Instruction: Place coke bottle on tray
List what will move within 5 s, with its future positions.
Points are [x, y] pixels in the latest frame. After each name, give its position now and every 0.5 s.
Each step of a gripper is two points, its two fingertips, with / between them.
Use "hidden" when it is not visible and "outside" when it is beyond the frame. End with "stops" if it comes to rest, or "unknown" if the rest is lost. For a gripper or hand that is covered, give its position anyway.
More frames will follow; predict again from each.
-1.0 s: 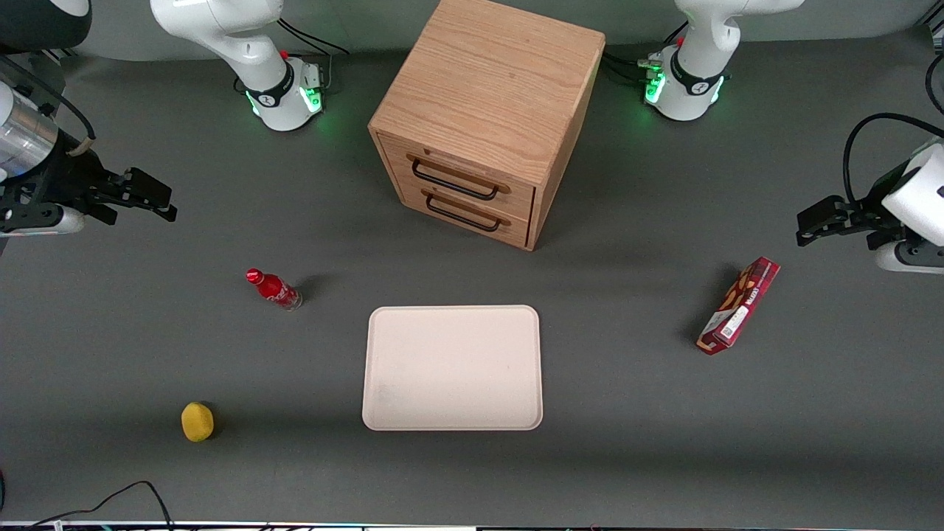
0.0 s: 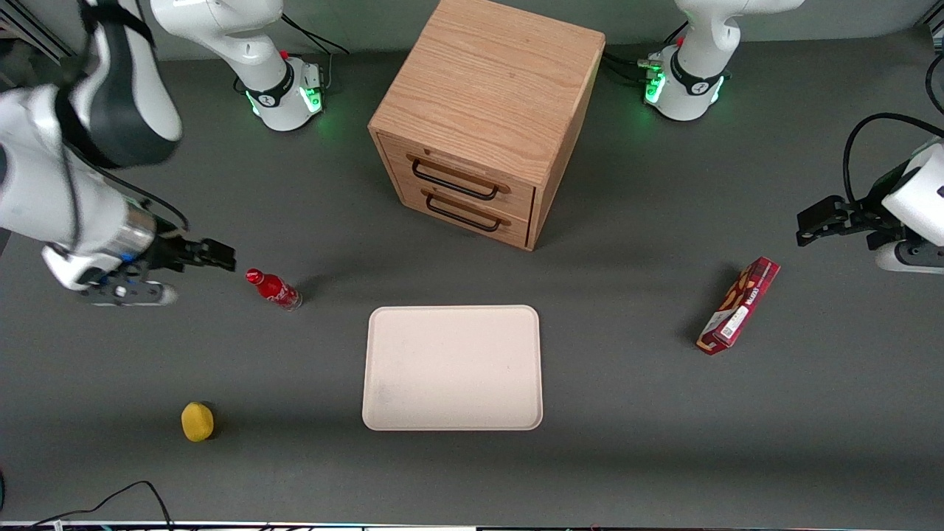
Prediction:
red coke bottle: [274, 289] [274, 289] [274, 289] [267, 286] [250, 285] [232, 290] [311, 357] [369, 394] [382, 397] stops
gripper: [184, 266]/[232, 266] [238, 272]/[279, 270] [235, 273]/[273, 270] [248, 274]/[261, 273] [191, 247]/[206, 245] [149, 232]/[167, 231] [320, 357]/[334, 359] [353, 379]/[367, 382] [357, 377]/[379, 382] [294, 346]/[341, 357] [149, 221]/[200, 223]

